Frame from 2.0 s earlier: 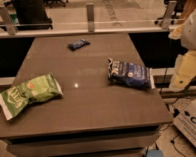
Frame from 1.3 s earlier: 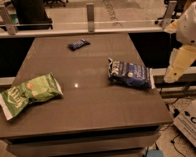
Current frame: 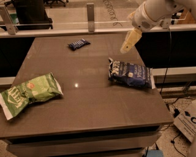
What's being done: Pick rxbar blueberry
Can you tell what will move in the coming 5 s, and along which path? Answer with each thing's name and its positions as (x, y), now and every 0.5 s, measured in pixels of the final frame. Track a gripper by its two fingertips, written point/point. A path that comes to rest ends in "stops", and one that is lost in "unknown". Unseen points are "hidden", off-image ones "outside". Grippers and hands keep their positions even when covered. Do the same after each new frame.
small blue snack bar: (79, 45) (79, 45) (79, 45) (79, 45) (79, 45) (79, 45) (79, 45) (78, 45) (76, 46) (79, 43) (79, 40)
robot gripper: (123, 52)/(128, 17) (110, 52)/(117, 23) (103, 53)/(112, 26) (97, 52)/(107, 27) (87, 49)/(96, 27) (79, 50)/(89, 30) (76, 52)/(86, 32) (76, 51)/(83, 36) (76, 49)/(80, 40) (79, 44)/(80, 41) (80, 41)/(81, 39)

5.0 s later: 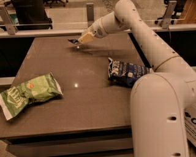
small blue snack bar: (79, 40) (86, 45) (86, 45) (86, 45) (86, 45) (86, 45) (86, 45) (86, 45) (85, 47) (83, 48) (83, 46)
robot gripper: (80, 41)/(81, 39) (84, 34)/(83, 32) (84, 36)/(83, 34) (84, 39)/(83, 37) (81, 46)/(85, 37) (80, 52)/(89, 35) (80, 55)/(90, 36) (80, 55)/(88, 40) (81, 53)/(85, 42) (81, 50)/(83, 44) (81, 48)/(82, 43)

